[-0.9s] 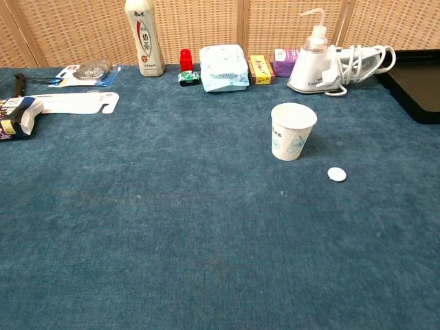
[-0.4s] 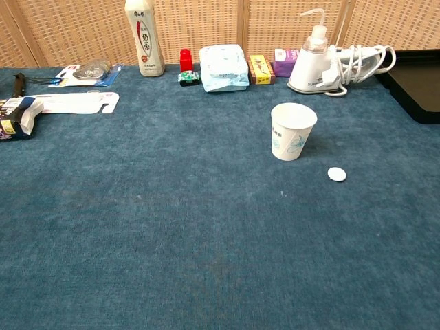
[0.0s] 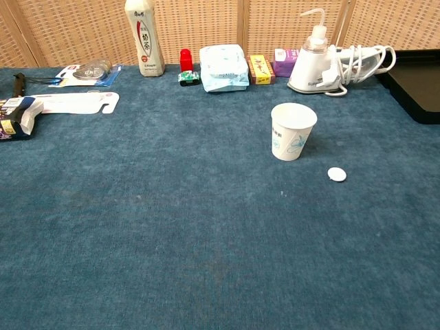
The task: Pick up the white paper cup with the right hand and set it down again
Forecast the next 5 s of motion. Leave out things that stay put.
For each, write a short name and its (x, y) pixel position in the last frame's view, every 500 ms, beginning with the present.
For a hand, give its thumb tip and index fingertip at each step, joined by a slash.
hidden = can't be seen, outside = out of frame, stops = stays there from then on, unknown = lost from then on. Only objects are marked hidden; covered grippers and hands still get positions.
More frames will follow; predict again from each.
white paper cup: (291, 131) (291, 131) (291, 131) (291, 131) (291, 131) (294, 131) (293, 127) (288, 114) (305, 120) (324, 130) (324, 130)
right robot hand: outside (397, 126)/(368, 72) (341, 126)/(315, 78) (301, 130)/(279, 84) (291, 135)/(273, 95) (295, 140)/(280, 105) (291, 135)/(282, 103) (288, 117)/(290, 88) (306, 121)/(308, 91) (323, 130)/(317, 95) (314, 136)/(299, 102)

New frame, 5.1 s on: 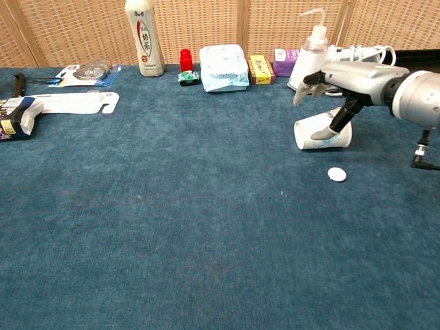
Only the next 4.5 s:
white paper cup: (324, 130) (324, 130) (324, 130) (324, 129) (322, 120) (323, 124) (324, 148) (335, 159) stops
right robot hand: (312, 137)/(296, 104) (323, 144)/(305, 114) (319, 148)/(303, 119) (311, 146)/(301, 119) (303, 131)/(302, 102) (309, 124)/(311, 96) (318, 136)/(313, 113) (327, 132)/(320, 105) (338, 105)/(333, 78) (399, 115)/(401, 94)

